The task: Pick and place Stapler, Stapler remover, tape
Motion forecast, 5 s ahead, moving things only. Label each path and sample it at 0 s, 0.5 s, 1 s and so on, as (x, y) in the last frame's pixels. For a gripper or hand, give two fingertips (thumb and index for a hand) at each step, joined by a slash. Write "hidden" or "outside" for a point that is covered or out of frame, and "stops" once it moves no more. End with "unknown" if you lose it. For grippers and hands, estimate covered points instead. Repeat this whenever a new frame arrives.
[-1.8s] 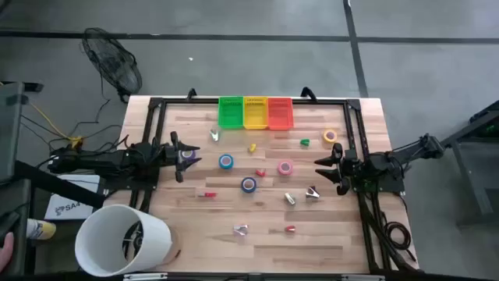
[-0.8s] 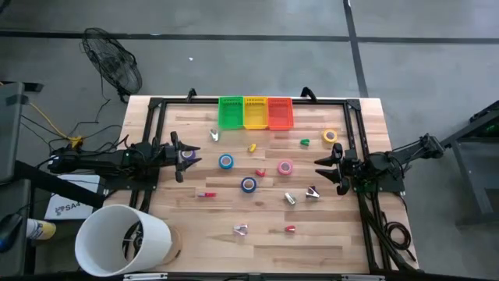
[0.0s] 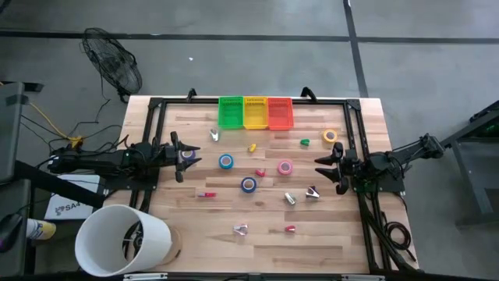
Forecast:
robot's right gripper: (314, 169)/(314, 162) (316, 165)/(315, 159) (324, 131)/(326, 130) (328, 117)/(333, 116) (325, 124)/(332, 122) (328, 129)/(336, 127) (325, 135)/(336, 131) (321, 141)/(331, 138) (324, 142)/(334, 138) (325, 142)/(334, 136) (327, 139)/(334, 132)

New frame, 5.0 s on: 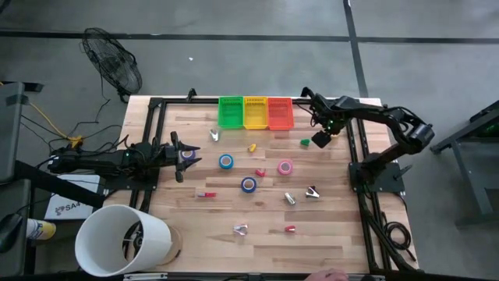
yellow tape roll: hidden hidden (330, 135) (327, 133) hidden hidden hidden (281, 117) stops
human hand: (335, 279)/(348, 277) (331, 279)/(345, 276) (327, 279)/(342, 275) (321, 279)/(336, 274) (299, 279)/(312, 263) (277, 271)/(286, 251) (270, 267)/(278, 247) (269, 266)/(276, 247) (274, 272)/(282, 251) (278, 275)/(285, 253) outside
robot's right gripper: (327, 139)/(334, 132) (324, 142)/(331, 135) (325, 142)/(328, 139) (321, 133)/(322, 133) (293, 118)/(293, 116) (281, 119)/(281, 118) (277, 121)/(278, 120) (276, 122)/(279, 120) (276, 124)/(281, 120) (288, 121)/(293, 116) (299, 133)/(300, 126)

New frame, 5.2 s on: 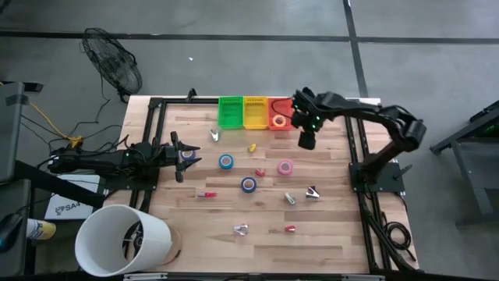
green mini stapler: hidden (305, 142) (305, 142) (305, 142) (304, 142) (297, 142) (276, 126) (261, 119) (258, 119) hidden (260, 123)
human hand: outside outside outside outside outside outside (281, 279)/(293, 276) (261, 278)/(271, 262) (255, 276)/(263, 257) (257, 277)/(264, 258) (267, 279)/(278, 272)
robot's right gripper: (303, 140)/(305, 133) (305, 148)/(307, 137) (305, 151)/(306, 139) (305, 151)/(306, 141) (305, 148)/(306, 143) (301, 147)/(301, 145) (275, 127)/(276, 125) (261, 121)/(261, 119) (260, 122)/(261, 119) (260, 123)/(261, 118) (269, 121)/(271, 115)

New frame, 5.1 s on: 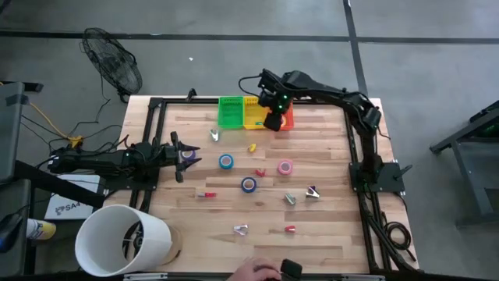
pink tape roll: (285, 167) (285, 167) (285, 167) hidden hidden hidden hidden hidden hidden (279, 105) (279, 108)
human hand: (269, 279)/(281, 276) outside outside outside outside outside outside outside (281, 246)/(288, 228) stops
robot's right gripper: (271, 123)/(273, 117) (284, 145)/(288, 140) (288, 162)/(293, 157) (288, 166)/(293, 162) (286, 169)/(291, 164) (289, 170)/(290, 169) (285, 144)/(286, 143) (287, 106)/(288, 105) (281, 105)/(283, 105) stops

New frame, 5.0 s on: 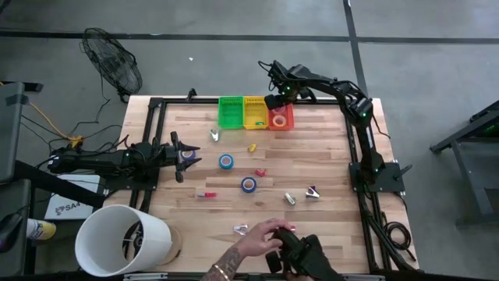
human hand: (281, 243)/(291, 226) (284, 249)/(293, 229) (288, 265)/(296, 244) outside outside outside outside outside outside outside outside
robot's right gripper: (279, 107)/(284, 105) (276, 103)/(281, 101) (286, 116)/(291, 112) (305, 152)/(308, 146) (315, 176)/(318, 171) (319, 197)/(321, 186) (317, 200)/(319, 188) (314, 200)/(316, 188) (312, 201)/(314, 190) (313, 198)/(314, 192) (310, 200)/(310, 196)

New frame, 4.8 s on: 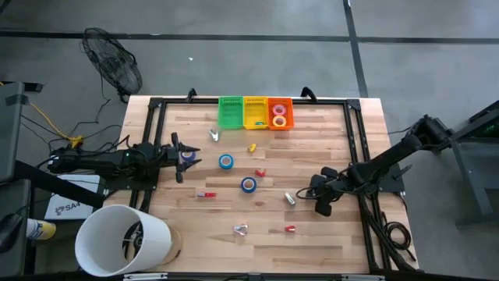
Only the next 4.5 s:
dark staple remover: (311, 193) (305, 189) hidden hidden hidden (249, 144) (244, 143) (240, 143) stops
robot's left gripper: (200, 151)/(202, 160) (200, 149)/(202, 158) (198, 143)/(200, 152) (212, 139)/(214, 149) (240, 140)/(240, 151) (244, 139)/(243, 150) (243, 134)/(243, 149) (243, 132)/(243, 148) (242, 138)/(242, 147) (242, 142)/(242, 148)
robot's right gripper: (312, 199)/(312, 195) (305, 197)/(305, 193) (292, 178)/(293, 174) (281, 162)/(281, 158) (260, 154)/(260, 150) (254, 146)/(254, 141) (248, 145)/(248, 140) (243, 145)/(243, 141) stops

